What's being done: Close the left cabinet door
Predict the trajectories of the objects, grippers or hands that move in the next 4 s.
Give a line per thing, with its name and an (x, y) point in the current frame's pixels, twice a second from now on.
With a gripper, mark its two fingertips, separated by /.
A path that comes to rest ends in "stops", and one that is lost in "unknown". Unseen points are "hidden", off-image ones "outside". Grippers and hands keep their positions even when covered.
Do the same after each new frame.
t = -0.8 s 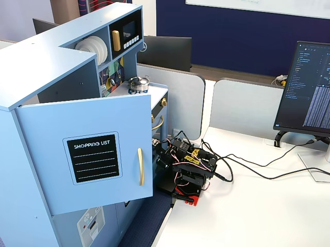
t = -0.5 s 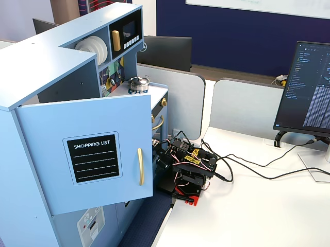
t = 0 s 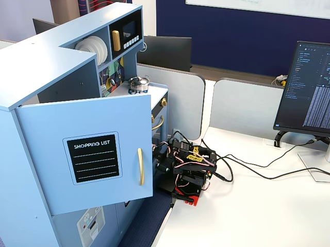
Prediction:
blue cabinet door with shopping list: (92, 153) (92, 153) (92, 153) (92, 153) (89, 148) (79, 139) (73, 135) (70, 134) (68, 133)
black robot gripper: (147, 170)/(146, 176) (152, 187)/(154, 192) (157, 204)/(161, 209) (161, 220)/(168, 225) (136, 208)/(143, 213) (108, 180)/(112, 186) (108, 165)/(111, 172) (128, 164)/(129, 169) (148, 162)/(147, 166)

